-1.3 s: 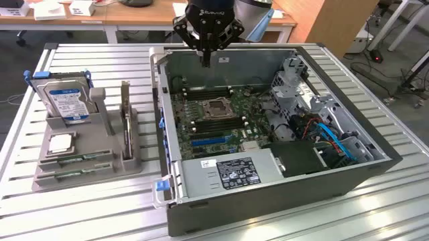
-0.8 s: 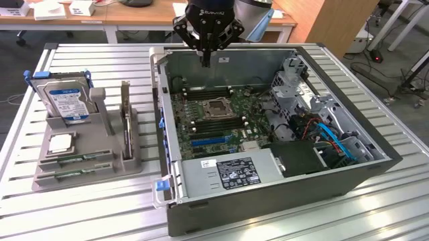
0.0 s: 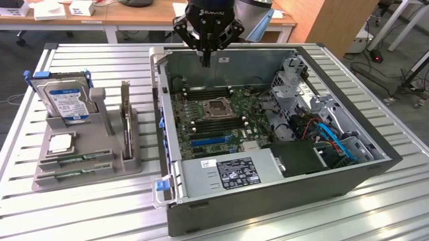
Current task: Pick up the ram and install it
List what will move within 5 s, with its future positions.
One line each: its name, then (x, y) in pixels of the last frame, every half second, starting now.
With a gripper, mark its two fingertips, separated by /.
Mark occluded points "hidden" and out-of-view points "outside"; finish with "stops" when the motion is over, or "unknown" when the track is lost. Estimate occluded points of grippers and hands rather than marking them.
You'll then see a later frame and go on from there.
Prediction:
gripper: (198, 74)/(198, 74) (194, 74)/(194, 74) (189, 74)/(189, 74) (183, 74)/(183, 74) (176, 74)/(176, 74) (169, 74)/(169, 74) (162, 74)/(162, 74) (155, 74)/(155, 74) (148, 74)/(148, 74) (143, 74)/(143, 74) (138, 74)/(138, 74)

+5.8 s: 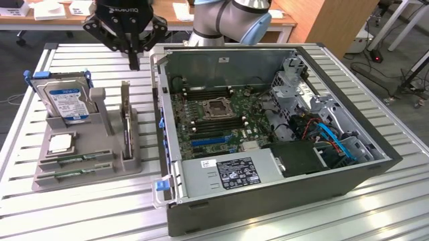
gripper: (130, 74)/(130, 74) (123, 74)/(123, 74) (119, 74)/(119, 74) (113, 74)/(113, 74) (106, 74)/(106, 74) (99, 74)/(99, 74) (92, 74)/(92, 74) (85, 74)/(85, 74) (78, 74)/(78, 74) (72, 74)/(72, 74) (68, 74)/(68, 74)

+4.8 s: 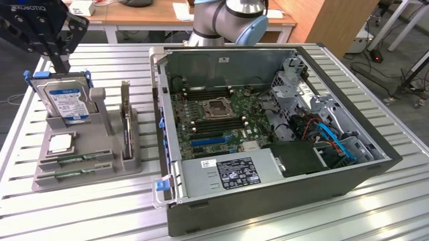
gripper: (69, 74)/(69, 74) (68, 74)/(68, 74) (68, 74)/(68, 74) (67, 76)/(67, 76) (65, 79)/(65, 79) (63, 82)/(63, 82) stops

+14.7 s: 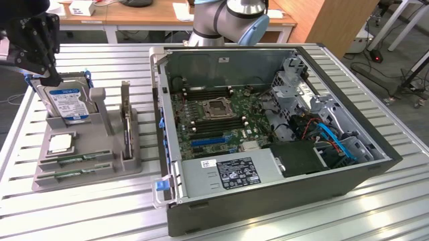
gripper: (54, 85)/(54, 85) (54, 86)/(54, 86) (54, 86)/(54, 86) (54, 86)/(54, 86) (54, 86)/(54, 86) (54, 86)/(54, 86) (54, 86)/(54, 86) (56, 83)/(52, 89) (57, 83)/(52, 90) (59, 87)/(54, 94) (60, 88)/(55, 95)

